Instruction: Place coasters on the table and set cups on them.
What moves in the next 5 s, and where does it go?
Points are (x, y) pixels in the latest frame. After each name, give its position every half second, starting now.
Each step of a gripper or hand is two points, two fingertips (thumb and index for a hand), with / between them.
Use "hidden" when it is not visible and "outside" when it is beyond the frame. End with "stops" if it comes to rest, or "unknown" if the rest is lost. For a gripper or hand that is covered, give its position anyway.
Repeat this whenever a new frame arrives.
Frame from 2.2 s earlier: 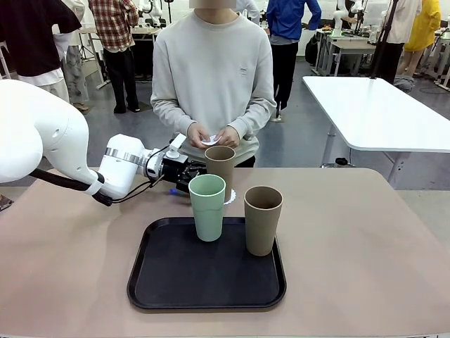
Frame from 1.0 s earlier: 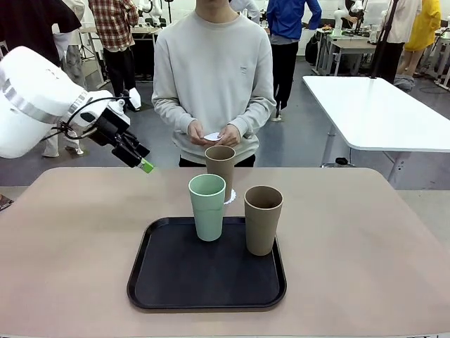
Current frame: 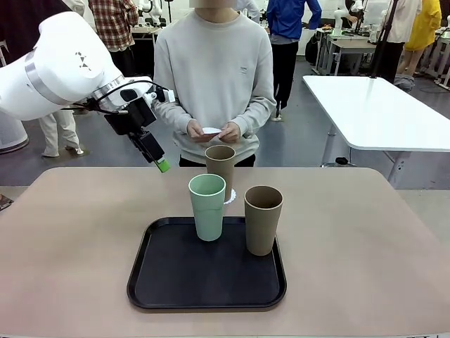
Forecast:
white paper coaster: (212, 131) (214, 133) (214, 134) (214, 135) (214, 136) (210, 135) (207, 135) (209, 135) (225, 139) (275, 158) (339, 194)
white paper coaster: (211, 130) (213, 133) (214, 134) (213, 135) (213, 136) (209, 135) (207, 134) (208, 134) (208, 134) (212, 137) (214, 141)
hand on the left: (202, 134)/(214, 134) (204, 134)/(214, 137) (204, 135)/(213, 138) (203, 135)/(211, 139) (203, 135)/(209, 141) (199, 134)/(205, 140) (198, 133)/(203, 139) (201, 132)/(205, 139) (203, 132)/(205, 139) (207, 135)/(209, 142) (209, 139)/(210, 146)
hand on the right: (221, 130)/(218, 136) (223, 134)/(220, 138) (223, 134)/(222, 139) (222, 134)/(222, 140) (222, 134)/(223, 140) (218, 133)/(220, 139) (215, 133)/(217, 139) (218, 133)/(218, 139) (236, 137)/(235, 143) (282, 155)/(285, 159) (341, 189)/(351, 185)
robot's left gripper: (166, 170)/(155, 161) (166, 171)/(155, 162) (132, 177)/(110, 167) (77, 207)/(48, 200) (47, 167)/(38, 178) outside outside outside stops

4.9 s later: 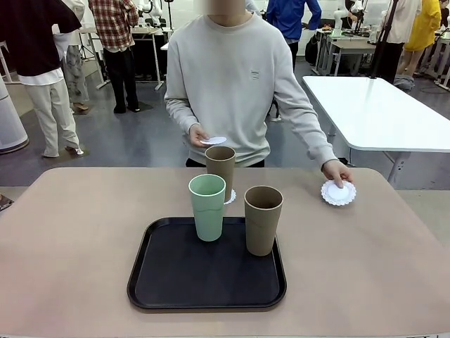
white paper coaster: (214, 141) (214, 141) (210, 140) (202, 140) (193, 142) (193, 142) (198, 143) (202, 143) (206, 143) stops
hand on the left: (209, 139)/(210, 146) (208, 139)/(210, 146) (204, 138)/(207, 145) (198, 138)/(200, 144) (188, 140)/(190, 146) (188, 140)/(190, 147) (192, 141)/(195, 147) (197, 141)/(200, 147) (201, 140)/(203, 147) (203, 139)/(204, 146) (205, 139)/(206, 146)
hand on the right: (341, 187)/(350, 183) (342, 197)/(355, 191) (277, 153)/(284, 158) (203, 138)/(202, 144) (194, 140)/(193, 147) (194, 141)/(193, 148) (199, 141)/(198, 148) (205, 141)/(204, 148) (209, 141)/(209, 147) (209, 141)/(211, 146) (210, 140)/(213, 146)
robot's right gripper: outside outside outside outside (406, 151)/(412, 173) (370, 166)/(371, 192) (366, 162)/(371, 189) (342, 159)/(349, 183) (335, 185)/(348, 207) (337, 191)/(351, 212) (328, 192)/(337, 216)

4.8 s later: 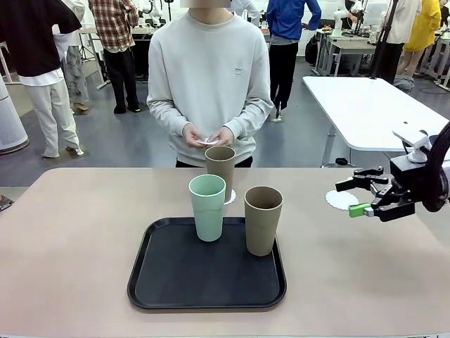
robot's right gripper: (336, 189)/(348, 212) (313, 210)/(322, 235) (294, 224)/(304, 252) (282, 216)/(291, 243) (282, 219)/(289, 244) (280, 218)/(286, 243) (273, 217)/(278, 241) (269, 214)/(272, 237) (262, 217)/(265, 239) (254, 220)/(257, 242) (245, 227)/(245, 233)

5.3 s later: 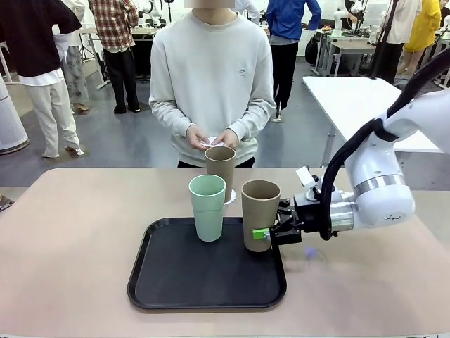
brown plastic cup: (259, 215) (280, 172) (283, 168) (315, 120) (341, 102) (368, 83) (394, 65) (393, 66) (382, 97) (379, 136) (373, 155)
robot's right gripper: (250, 215)/(252, 233) (269, 179)/(271, 192) (273, 174)/(274, 185) (301, 125)/(304, 134) (304, 115)/(306, 123) (366, 75)/(366, 83) (381, 73)/(382, 80) (381, 74)/(382, 81) (370, 102)/(372, 112) (368, 142)/(373, 153) (359, 160)/(366, 171)

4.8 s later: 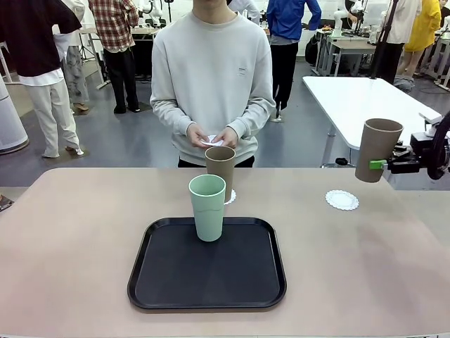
brown plastic cup: (376, 149) (367, 163) (365, 165) (363, 167) (356, 168) (349, 170) (349, 172) (349, 174) stops
robot's right gripper: (363, 154)/(369, 165) (354, 167)/(361, 179) (352, 169)/(359, 181) (348, 169)/(355, 181) (336, 169)/(341, 181) (338, 172)/(343, 184) (339, 175)/(343, 187) (339, 178)/(342, 190) stops

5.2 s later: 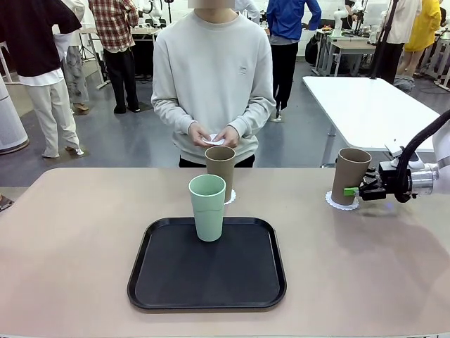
robot's right gripper: (340, 177)/(343, 191) (340, 178)/(344, 191) (341, 179)/(345, 192) (345, 178)/(349, 190) (349, 177)/(353, 189) (354, 178)/(359, 189) (358, 183)/(365, 193) (386, 165)/(386, 175) (402, 142)/(387, 157) (408, 140)/(389, 159) (421, 145)/(406, 167)

